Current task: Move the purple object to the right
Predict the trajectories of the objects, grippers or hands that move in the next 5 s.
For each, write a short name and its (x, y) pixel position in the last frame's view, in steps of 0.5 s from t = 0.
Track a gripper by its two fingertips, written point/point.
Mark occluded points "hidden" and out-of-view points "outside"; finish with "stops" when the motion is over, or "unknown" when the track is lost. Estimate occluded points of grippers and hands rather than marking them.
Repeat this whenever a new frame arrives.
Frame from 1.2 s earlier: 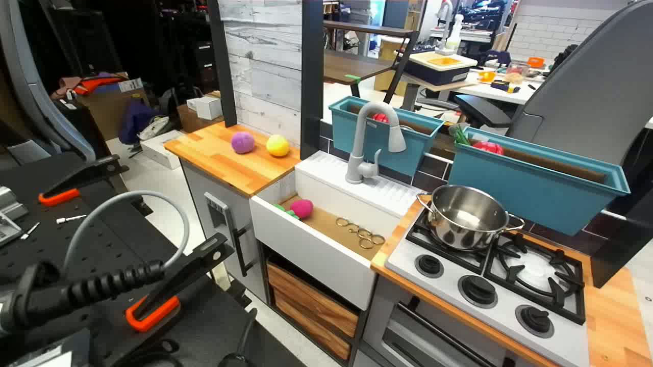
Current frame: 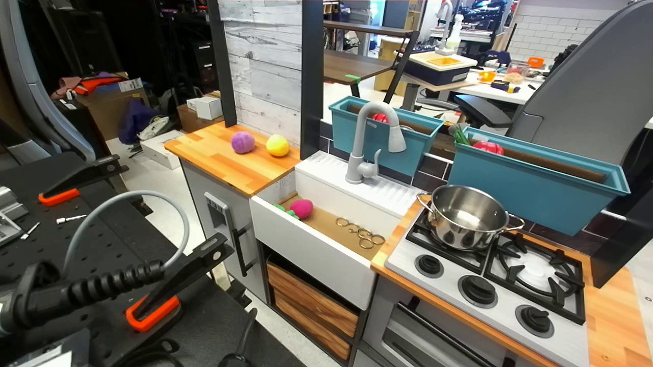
gripper: outside outside (140, 5)/outside (185, 57)/(159, 46) (223, 98)/(200, 88) (220, 117)/(200, 108) (235, 135)/(216, 129) (247, 135)/(229, 130) (251, 144)/(234, 138) (247, 145)/(237, 141) (243, 136)/(238, 135)

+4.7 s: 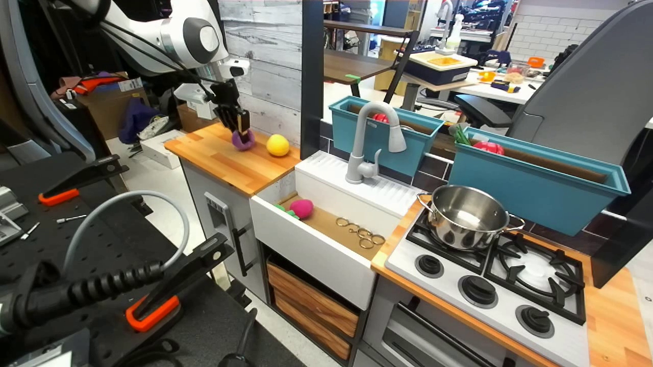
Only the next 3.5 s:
purple plush ball: (243, 140) (229, 133) (232, 145) (235, 157) (242, 162) (245, 167) (243, 163) (242, 158)
gripper: (246, 142)/(239, 140) (233, 135)/(229, 134) (231, 144)/(227, 143) (235, 161)/(231, 159) (243, 168)/(239, 166) (247, 169)/(242, 167) (249, 165)/(235, 159) (219, 128)/(200, 118)

